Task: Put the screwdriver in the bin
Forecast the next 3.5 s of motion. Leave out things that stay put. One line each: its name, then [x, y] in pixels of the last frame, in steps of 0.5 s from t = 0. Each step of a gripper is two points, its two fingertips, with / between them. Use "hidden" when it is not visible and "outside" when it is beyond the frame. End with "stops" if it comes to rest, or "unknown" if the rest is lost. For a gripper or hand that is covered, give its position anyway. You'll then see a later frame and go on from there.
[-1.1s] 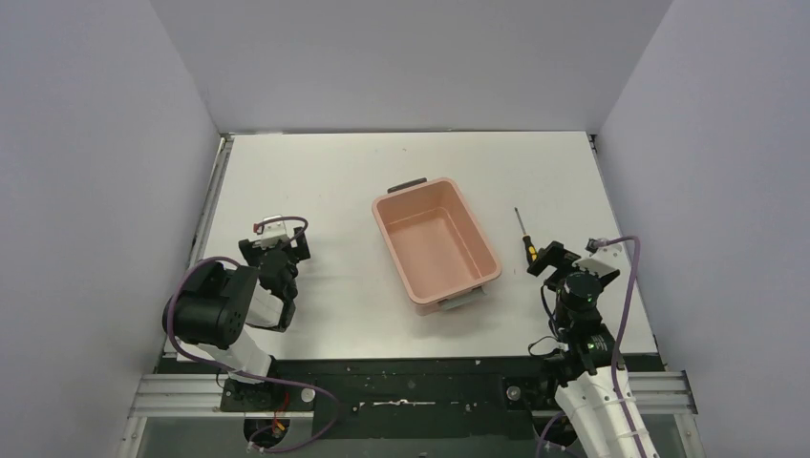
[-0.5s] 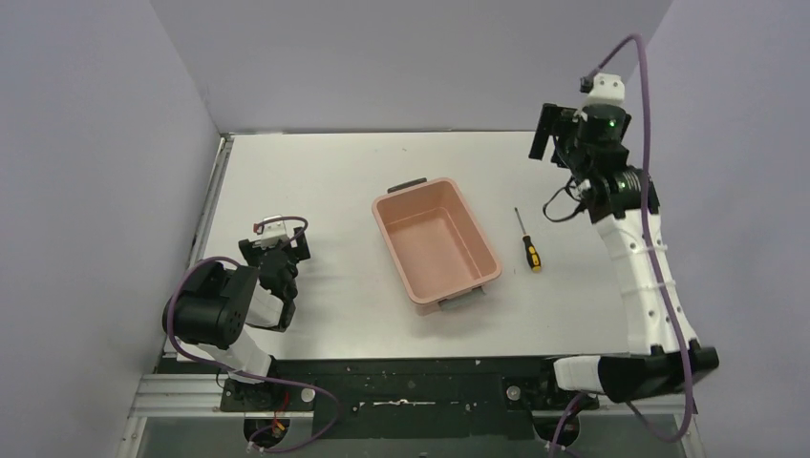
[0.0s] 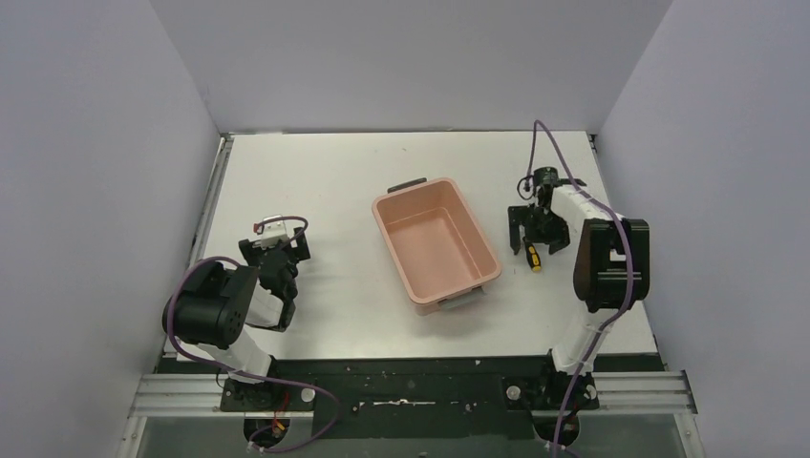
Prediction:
yellow and black screwdriver: [528, 240] [512, 216] [486, 179] [423, 240] [430, 262] [422, 263] stops
right gripper: [515, 252]/[556, 251] [507, 230]/[522, 227] [482, 193]/[496, 190] [421, 259]/[435, 255] [421, 263]/[448, 258] [434, 232]/[484, 226] [493, 227]/[554, 226] [520, 266]/[580, 272]

